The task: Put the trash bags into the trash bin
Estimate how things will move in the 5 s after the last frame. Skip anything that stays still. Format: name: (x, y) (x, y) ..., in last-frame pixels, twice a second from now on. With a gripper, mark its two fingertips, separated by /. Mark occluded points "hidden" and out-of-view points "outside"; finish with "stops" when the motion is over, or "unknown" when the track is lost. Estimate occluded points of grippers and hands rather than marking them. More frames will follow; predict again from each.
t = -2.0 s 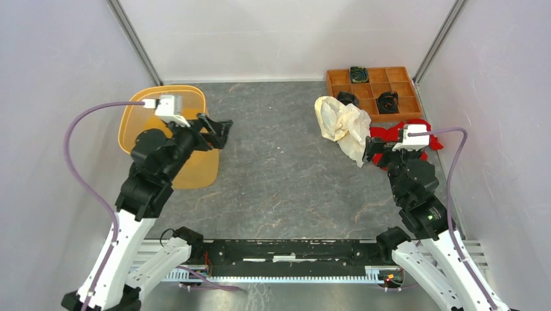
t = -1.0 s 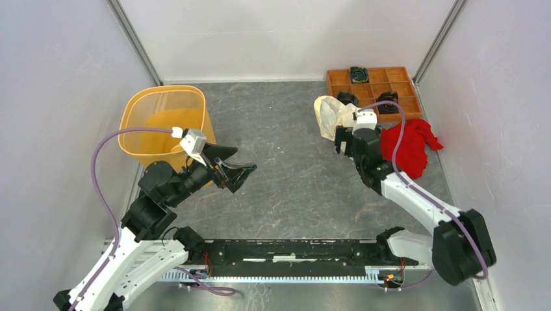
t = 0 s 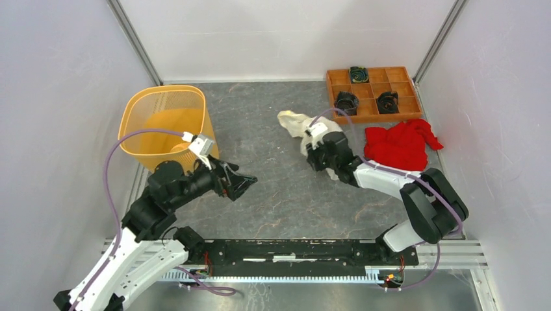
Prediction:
pale yellow trash bag: (313, 136) (299, 159) (295, 169) (294, 174) (291, 173) (282, 160) (279, 164) (278, 167) (297, 180) (309, 159) (306, 159)
robot's left gripper: (241, 167)/(257, 177) (254, 168)/(272, 170) (257, 164)/(277, 167) (252, 167)/(272, 169) (265, 177)/(265, 177) (242, 149)/(242, 149) (233, 146)/(233, 146) (233, 156)/(233, 156) (248, 174)/(248, 174) (226, 187)/(240, 179) (253, 179)/(269, 179)
robot's right gripper: (308, 160)/(311, 157) (301, 189)/(301, 189) (306, 187)/(306, 187) (313, 193)/(313, 193) (326, 169)/(326, 169) (341, 158)/(341, 158) (350, 164)/(350, 164) (344, 148)/(344, 148) (345, 137)/(345, 137) (308, 109)/(320, 103) (340, 160)/(359, 150)

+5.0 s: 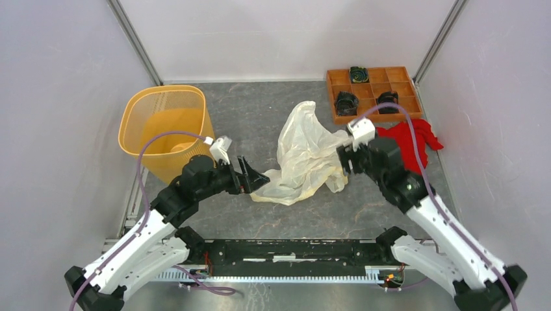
pale yellow trash bag: (306, 159) (306, 159) (296, 154) (295, 148) (294, 161) (291, 161) (285, 154) (280, 154) (284, 141) (302, 94) (304, 115)
robot's left gripper: (252, 179)/(268, 178) (256, 179)/(271, 181) (249, 185)/(264, 185) (253, 187)/(269, 187) (250, 186)/(269, 187) (259, 194)/(259, 194) (252, 185)/(252, 185) (250, 185)/(250, 185) (252, 188)/(252, 188) (285, 62)/(285, 62) (270, 129)/(270, 129)
robot's right gripper: (339, 157)/(359, 147) (337, 183)/(356, 177) (330, 166)/(330, 166) (335, 150)/(335, 150) (330, 138)/(330, 138) (329, 141)/(329, 141) (316, 178)/(323, 172) (312, 168)/(329, 158) (315, 172)/(315, 172) (329, 71)/(329, 71) (326, 133)/(326, 133)

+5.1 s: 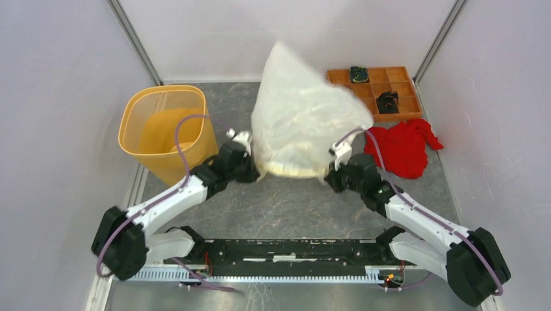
pale yellow trash bag: (304, 119) (295, 81) (300, 128) (284, 153) (273, 161) (279, 162) (284, 159) (305, 152) (350, 138) (363, 108) (336, 86)
orange trash bin: (169, 136) (169, 136) (169, 136) (169, 136) (169, 136) (169, 136) (169, 136) (169, 136) (169, 136) (178, 139) (220, 135)
robot's left gripper: (260, 170)/(260, 170) (244, 46)/(244, 46) (247, 171)/(247, 171) (271, 139)/(271, 139) (308, 162)/(308, 162) (311, 158)/(311, 158) (318, 159)/(318, 159) (257, 127)/(282, 132) (198, 125)/(225, 124) (216, 128)/(216, 128) (263, 137)/(263, 137)
robot's right gripper: (324, 176)/(324, 176) (364, 66)/(364, 66) (336, 190)/(336, 190) (330, 159)/(330, 159) (313, 167)/(313, 167) (305, 172)/(311, 164) (303, 168)/(309, 164) (332, 158)/(332, 158) (357, 141)/(357, 141) (377, 106)/(377, 106) (365, 76)/(365, 76)

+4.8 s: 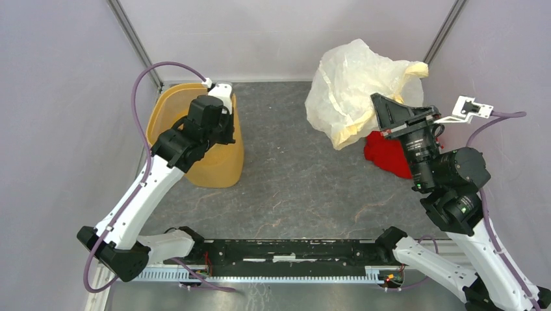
pale yellow trash bag: (362, 92) (306, 78) (267, 83) (267, 95) (272, 103) (265, 114) (261, 121) (255, 118) (256, 118) (258, 125) (258, 127)
orange trash bin: (197, 134) (247, 136) stops
robot's left gripper: (234, 129)/(234, 129) (278, 140)/(289, 145) (215, 134)/(233, 145) (173, 118)/(194, 115) (218, 102)/(237, 101) (242, 133)/(253, 133) (253, 141)/(266, 140) (231, 127)/(252, 129) (213, 119)/(233, 119) (214, 101)/(231, 101) (246, 140)/(257, 141)
robot's right gripper: (373, 92)/(373, 92) (341, 68)/(341, 68) (331, 55)/(331, 55) (309, 79)/(309, 79) (314, 78)/(314, 78) (258, 111)/(258, 111) (255, 118)/(255, 118) (258, 113)/(258, 113) (270, 113)/(270, 113) (267, 124)/(267, 124) (249, 121)/(249, 121)

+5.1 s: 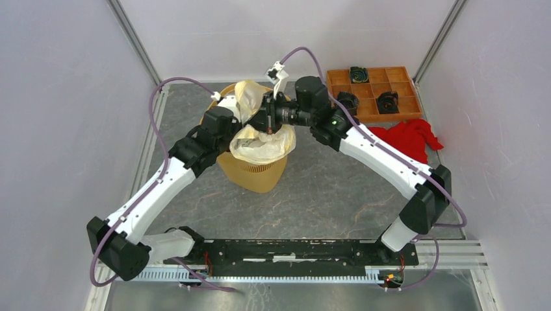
pale yellow trash bag: (258, 127) (259, 128) (259, 128) (279, 143) (281, 144) (282, 145) (282, 145) (277, 138) (268, 135) (255, 128) (245, 114)
orange trash bin: (248, 136) (245, 140) (244, 140) (281, 158) (282, 158) (282, 158) (282, 158) (281, 158) (272, 153) (255, 142) (250, 128)
robot's left gripper: (242, 139)/(255, 139) (201, 126)/(223, 124) (200, 140)/(216, 137) (231, 141)/(244, 138) (214, 120)/(238, 123) (258, 140)/(278, 152) (251, 137)/(251, 137) (245, 134)/(245, 134) (234, 134)/(234, 134) (234, 135)/(234, 135) (226, 132)/(226, 132)
robot's right gripper: (246, 124)/(246, 124) (259, 114)/(259, 114) (260, 112)/(260, 112) (259, 107)/(259, 107) (270, 113)/(270, 113) (267, 119)/(268, 118) (273, 128)/(292, 117) (312, 147)/(334, 139) (315, 131)/(315, 131) (289, 108)/(289, 108) (283, 107)/(307, 94)

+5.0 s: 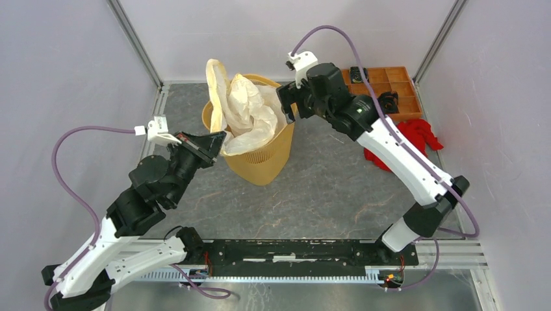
pale yellow trash bag: (244, 113) (242, 108) (240, 109) (244, 119) (244, 127) (243, 126) (241, 123) stops
robot's left gripper: (225, 131)/(225, 131) (220, 126)/(220, 126) (221, 125)/(221, 125) (222, 152)/(222, 152) (201, 165)/(221, 155) (196, 138)/(220, 128) (193, 135)/(197, 133) (188, 127)/(192, 125) (196, 126)/(198, 125) stops
robot's right gripper: (284, 107)/(308, 94) (272, 122)/(286, 120) (267, 120)/(269, 120) (287, 139)/(287, 139) (297, 141)/(297, 141) (298, 141)/(299, 140) (299, 141)/(301, 141) (302, 142)/(305, 141) (305, 126)/(330, 113) (292, 109)/(310, 90) (278, 97)/(285, 87)

